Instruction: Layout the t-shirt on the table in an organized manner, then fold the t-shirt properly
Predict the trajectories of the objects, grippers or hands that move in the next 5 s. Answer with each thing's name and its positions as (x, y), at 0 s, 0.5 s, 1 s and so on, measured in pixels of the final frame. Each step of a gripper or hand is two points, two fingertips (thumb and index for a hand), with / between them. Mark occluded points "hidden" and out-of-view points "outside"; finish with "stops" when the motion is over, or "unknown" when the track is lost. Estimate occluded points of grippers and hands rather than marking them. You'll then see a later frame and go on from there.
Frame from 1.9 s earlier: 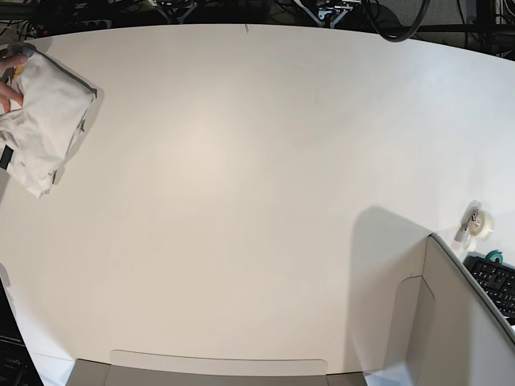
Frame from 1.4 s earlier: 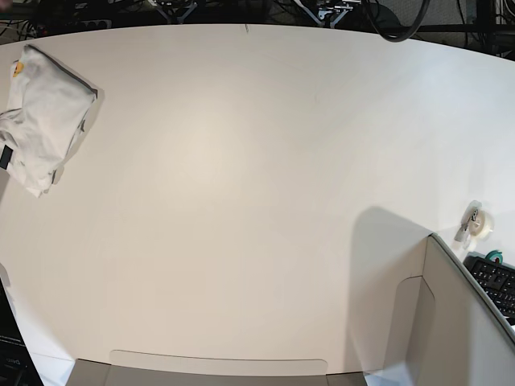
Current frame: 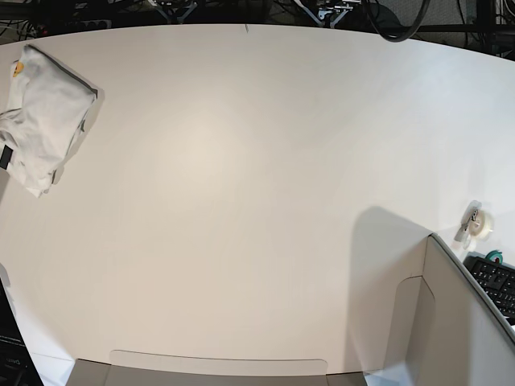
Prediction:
white printed t-shirt: (44, 119) (44, 119) (44, 119) (44, 119) (44, 119) (44, 119) (45, 119) (66, 167) (115, 286) (176, 256) (112, 187)
human hand: outside outside outside outside outside outside outside (15, 119)/(10, 125) outside (43, 295)/(31, 301) outside
robot's left gripper: outside outside (333, 3)/(332, 3) (339, 2)/(339, 2) stops

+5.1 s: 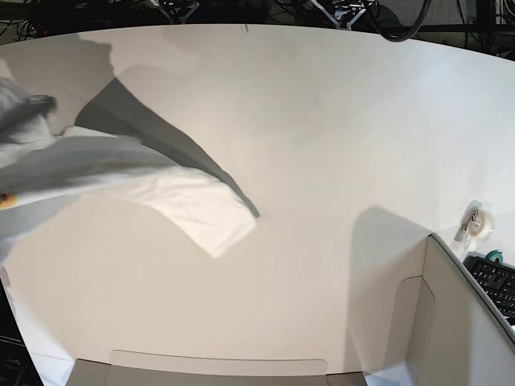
white printed t-shirt: (93, 173) (46, 87) (29, 56) (126, 247) (153, 235) (140, 170) (136, 169) (185, 197) stops
human hand: outside outside outside outside outside outside (199, 196)/(163, 239) (265, 231)/(227, 271) outside outside outside

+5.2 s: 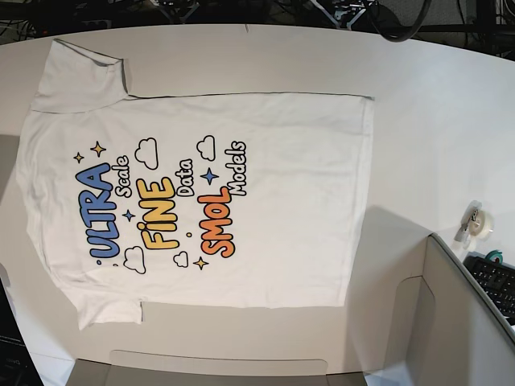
robot's left gripper: (338, 1)/(337, 1) (338, 1)/(337, 1) (335, 1)/(334, 1) (335, 1)/(334, 1) (335, 1)/(334, 1) (335, 0)/(334, 0) outside outside outside outside outside

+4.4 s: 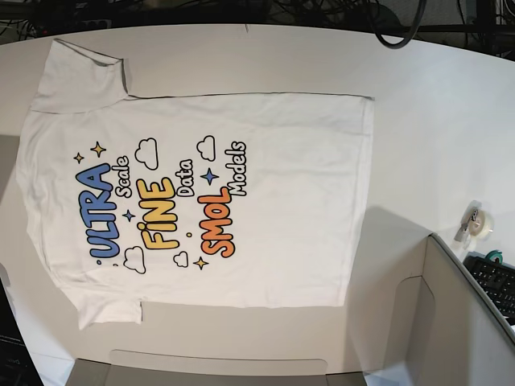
robot's right gripper: outside outside outside outside outside (179, 5)/(178, 5) (182, 5)/(181, 5) stops

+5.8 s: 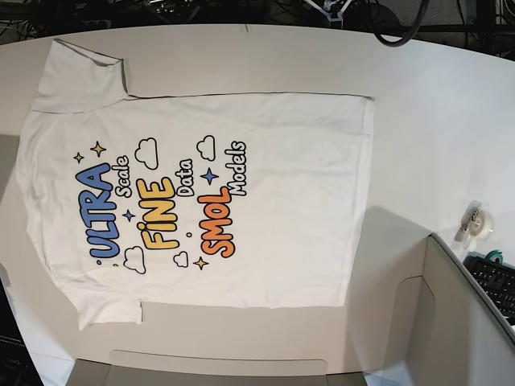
robot's left gripper: outside outside outside outside outside outside outside outside (321, 10)/(320, 10) (320, 25)/(319, 25) (319, 21)/(318, 21)
robot's right gripper: (184, 4)/(184, 4) (184, 4)/(184, 4) (184, 4)/(184, 4) (184, 4)/(184, 4) (184, 4)/(184, 4) (184, 4)/(184, 4) (184, 4)/(184, 4) (184, 4)/(184, 4) (184, 5)/(184, 5) (187, 22)/(186, 22) (187, 25)/(187, 25)

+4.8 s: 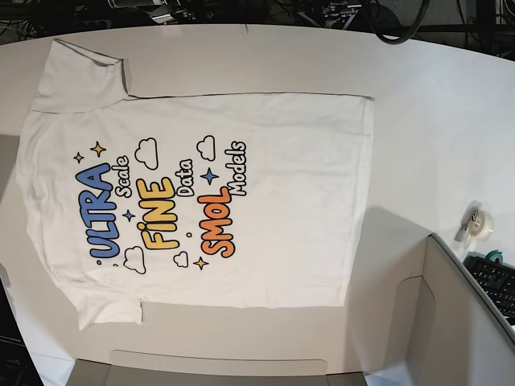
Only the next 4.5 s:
robot's left gripper: (319, 18)/(318, 18) (319, 10)/(318, 11) (319, 12)/(318, 12) outside outside outside outside outside (360, 86)/(360, 86) (338, 1)/(338, 1)
robot's right gripper: (187, 26)/(187, 26) (189, 4)/(189, 4) (189, 3)/(189, 3) outside outside outside outside outside outside (189, 27)/(189, 27)

